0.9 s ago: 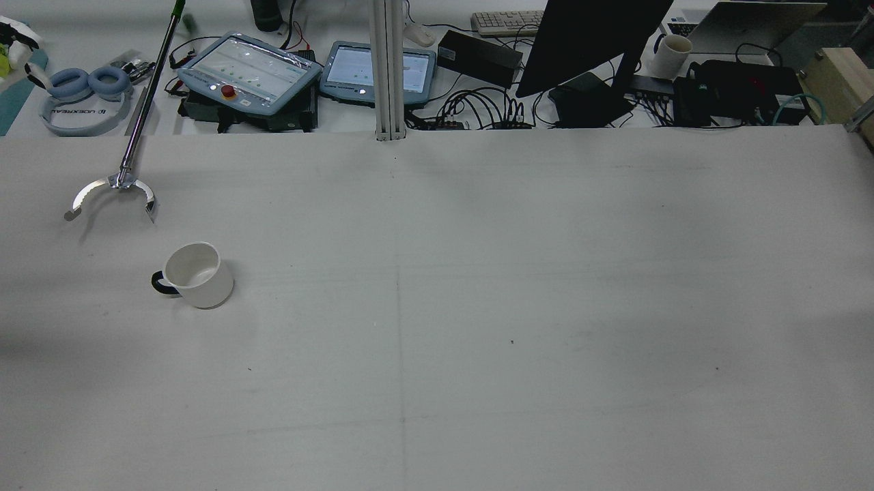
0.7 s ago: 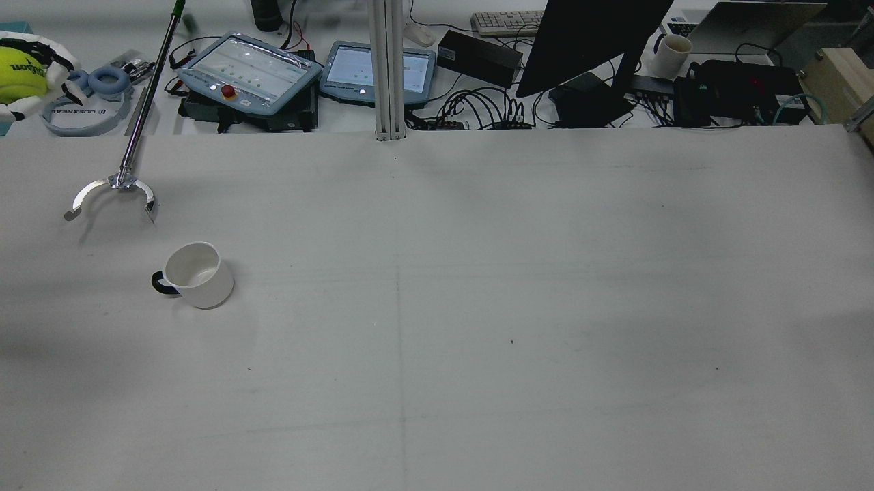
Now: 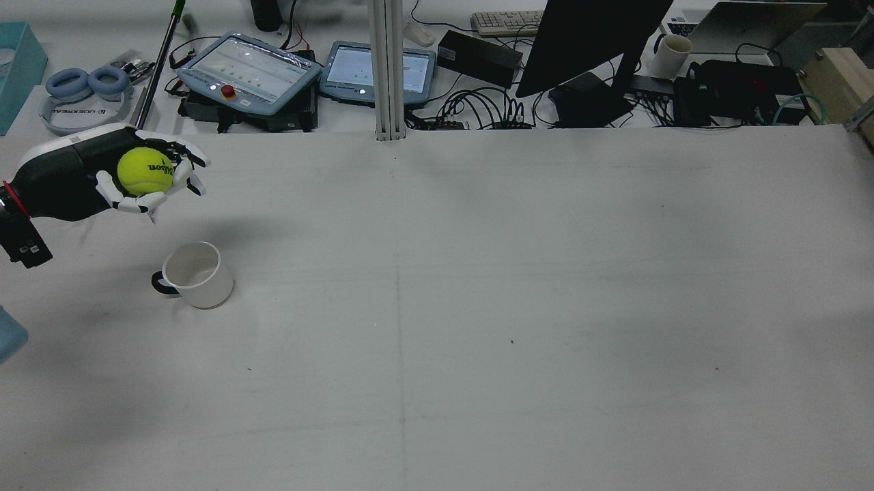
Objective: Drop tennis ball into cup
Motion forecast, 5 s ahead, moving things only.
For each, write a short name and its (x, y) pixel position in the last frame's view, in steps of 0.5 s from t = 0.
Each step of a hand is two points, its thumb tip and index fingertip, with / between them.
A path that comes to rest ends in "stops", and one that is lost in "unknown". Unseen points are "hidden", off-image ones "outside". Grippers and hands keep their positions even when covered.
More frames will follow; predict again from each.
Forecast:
yellow tennis ball: (146, 172) (163, 203) (173, 218) (178, 214) (177, 210) (175, 209) (174, 207) (177, 211) (192, 266) (201, 276) (200, 272)
five-fingered robot hand: (164, 196)/(209, 162) (181, 226)/(225, 194) (189, 240)/(242, 198) (194, 232)/(234, 162) (192, 224)/(234, 158) (189, 221)/(233, 156) (186, 217)/(231, 154) (192, 225)/(240, 161) (189, 203)/(236, 154) (145, 148)/(192, 111) (63, 98)/(91, 65)

